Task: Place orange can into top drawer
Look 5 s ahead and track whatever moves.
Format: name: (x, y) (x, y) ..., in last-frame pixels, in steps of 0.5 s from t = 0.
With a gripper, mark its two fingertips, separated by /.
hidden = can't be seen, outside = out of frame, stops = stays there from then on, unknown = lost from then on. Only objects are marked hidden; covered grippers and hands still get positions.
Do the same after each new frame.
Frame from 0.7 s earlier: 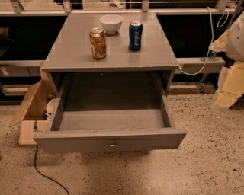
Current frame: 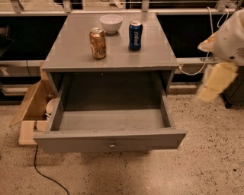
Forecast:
robot gripper: (197, 102)/(199, 47) (177, 94)/(183, 46) (156, 85)/(168, 44) (137, 78)/(153, 43) (121, 72)/(139, 41) (108, 66)/(127, 39) (102, 59)/(120, 35) (95, 54)/(113, 33) (87, 51)/(106, 32) (84, 48)/(100, 32) (86, 43)/(93, 35)

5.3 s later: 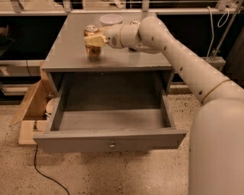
orange can: (93, 41) (100, 42) (110, 50) (110, 68) (111, 78) (110, 90) (109, 95) (107, 101) stops
robot gripper: (85, 40)/(91, 32) (92, 42)/(99, 32) (103, 53)/(109, 38) (103, 70)/(109, 55) (103, 81)/(109, 66) (103, 93)/(109, 79) (101, 98)/(107, 85) (99, 102)/(105, 91) stops

